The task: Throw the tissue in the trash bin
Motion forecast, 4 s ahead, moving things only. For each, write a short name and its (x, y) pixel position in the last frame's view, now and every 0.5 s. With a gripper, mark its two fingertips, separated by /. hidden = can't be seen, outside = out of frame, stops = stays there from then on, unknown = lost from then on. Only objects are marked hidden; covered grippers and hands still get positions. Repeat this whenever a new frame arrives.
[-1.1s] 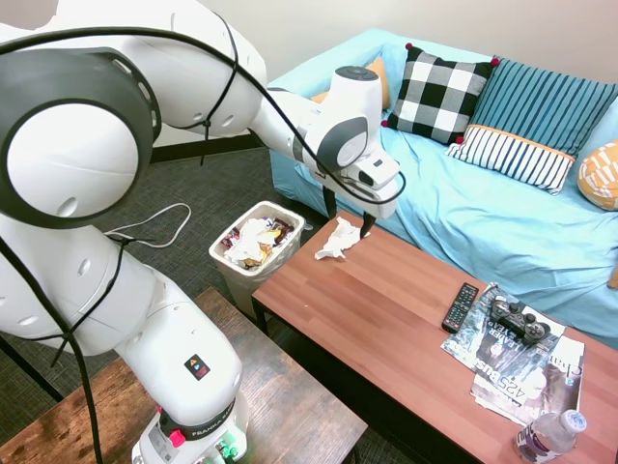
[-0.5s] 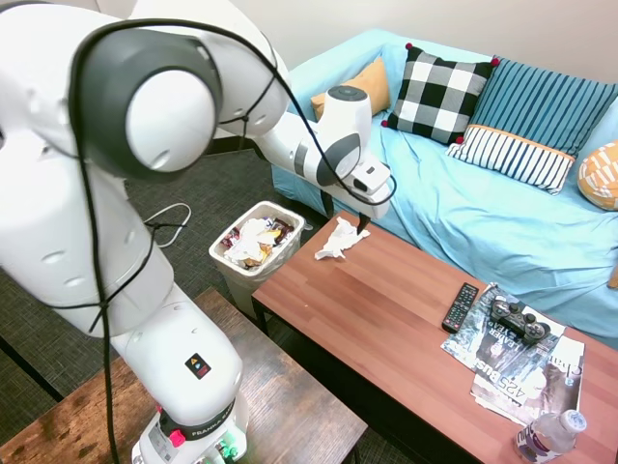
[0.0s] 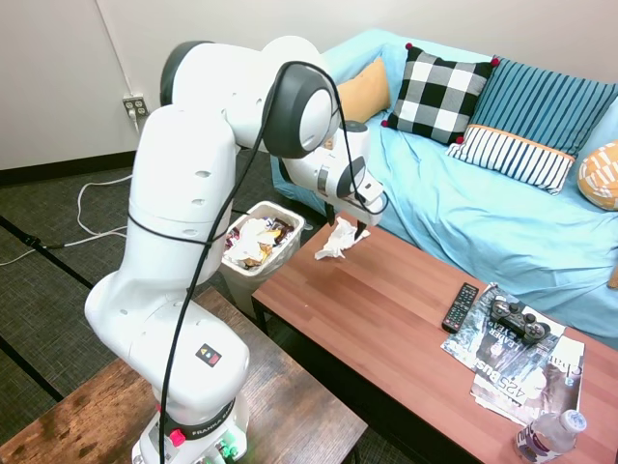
crumpled white tissue: (340, 239) (338, 240) (337, 240) (338, 240) (326, 238) (292, 230) (259, 222) (252, 228) (254, 234)
robot gripper: (332, 225)/(355, 240) (332, 236)/(352, 249) (333, 239)/(349, 250) (337, 240)/(346, 247) (326, 237)/(330, 241) (292, 228)/(296, 230) (258, 219)/(261, 220) (250, 218)/(257, 219) (250, 218)/(262, 220)

